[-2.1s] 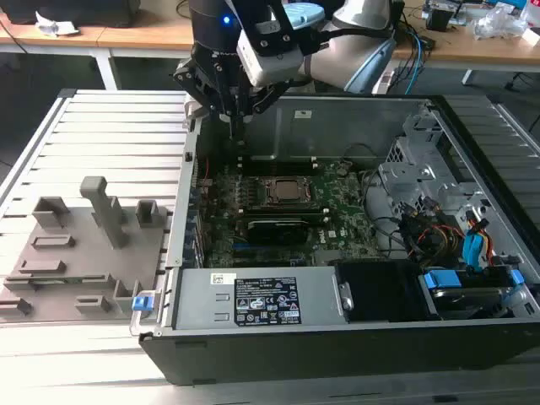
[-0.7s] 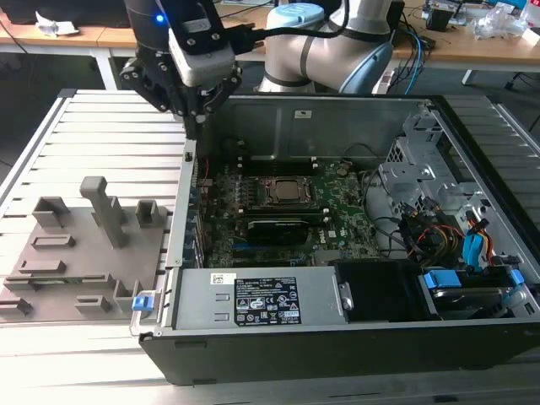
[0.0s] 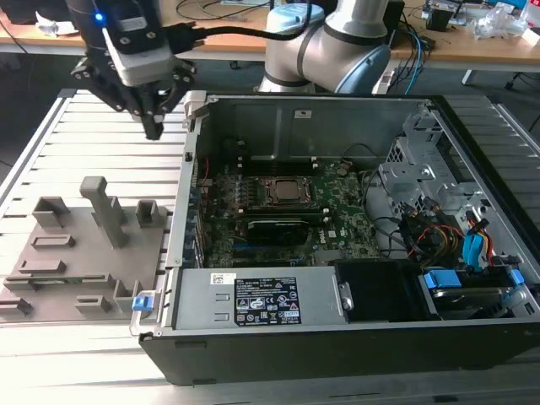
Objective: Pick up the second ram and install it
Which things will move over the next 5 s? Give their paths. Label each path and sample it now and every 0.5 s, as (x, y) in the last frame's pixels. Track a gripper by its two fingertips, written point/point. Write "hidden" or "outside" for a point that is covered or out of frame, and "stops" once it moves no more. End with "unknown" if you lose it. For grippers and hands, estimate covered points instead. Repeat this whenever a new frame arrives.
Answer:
black two-finger robot gripper: (151, 138)/(156, 138) (127, 138)/(132, 138) (105, 139)/(110, 139) (85, 142)/(91, 141) (66, 145)/(71, 143) (47, 148)/(52, 145) (35, 155)/(40, 152) (22, 163)/(27, 160) (19, 165)/(24, 161) stops

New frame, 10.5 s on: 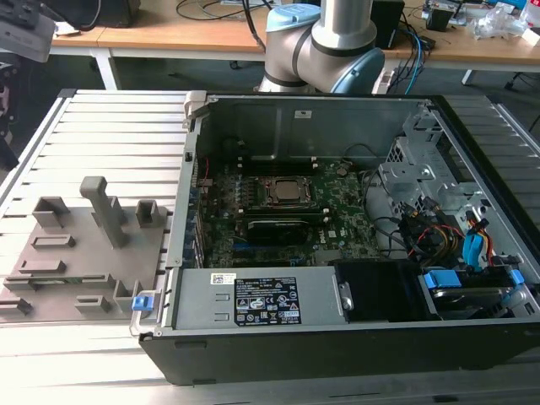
black two-finger robot gripper: (10, 168)/(15, 165) (10, 168)/(15, 165) (10, 169)/(15, 165) (8, 173)/(17, 162) (6, 176)/(19, 160) (7, 180)/(22, 162) (10, 186)/(25, 167) (13, 189)/(27, 170) (15, 192)/(29, 173) (17, 195)/(31, 175) (19, 198)/(33, 178)

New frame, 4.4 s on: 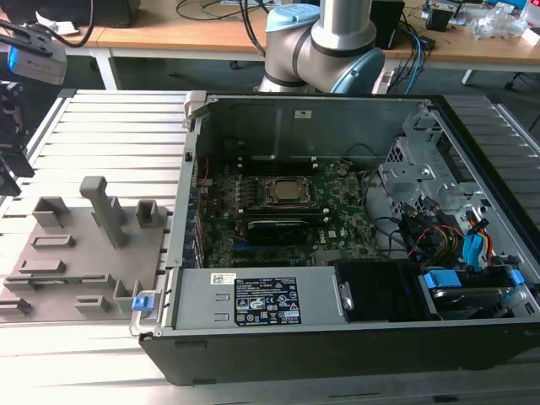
black two-finger robot gripper: (17, 194)/(30, 175) (19, 197)/(32, 178) (20, 199)/(34, 180) (21, 201)/(35, 182) (23, 204)/(37, 185) (25, 206)/(39, 188) (27, 209)/(40, 191) (29, 212)/(43, 194) (32, 215)/(44, 198) (34, 218)/(46, 200) (36, 221)/(49, 202)

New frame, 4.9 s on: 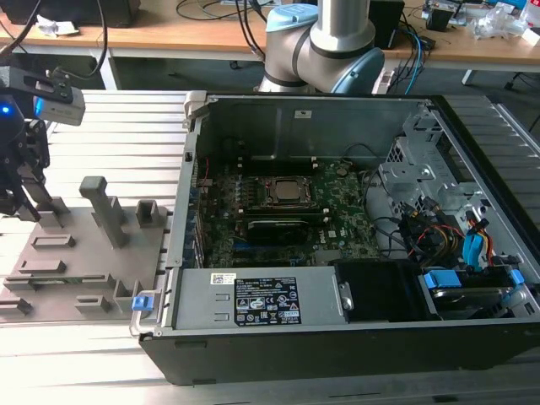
black two-finger robot gripper: (35, 220)/(48, 202) (37, 223)/(50, 205) (39, 225)/(52, 208) (41, 228)/(54, 210) (42, 230)/(55, 212) (44, 232)/(57, 214) (46, 234)/(58, 216) (47, 236)/(59, 218) (48, 237)/(59, 219) stops

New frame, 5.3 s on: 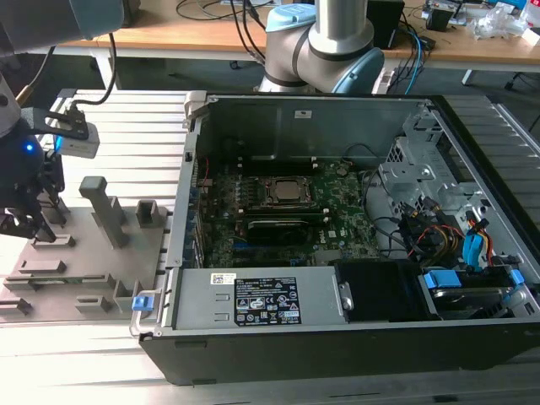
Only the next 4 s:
black two-finger robot gripper: (51, 241)/(62, 223) (52, 242)/(63, 224) (53, 244)/(64, 225) (54, 245)/(65, 227) (54, 269)/(64, 251) (55, 284)/(64, 267) (57, 284)/(64, 270) (58, 285)/(65, 273) (60, 285)/(65, 276)

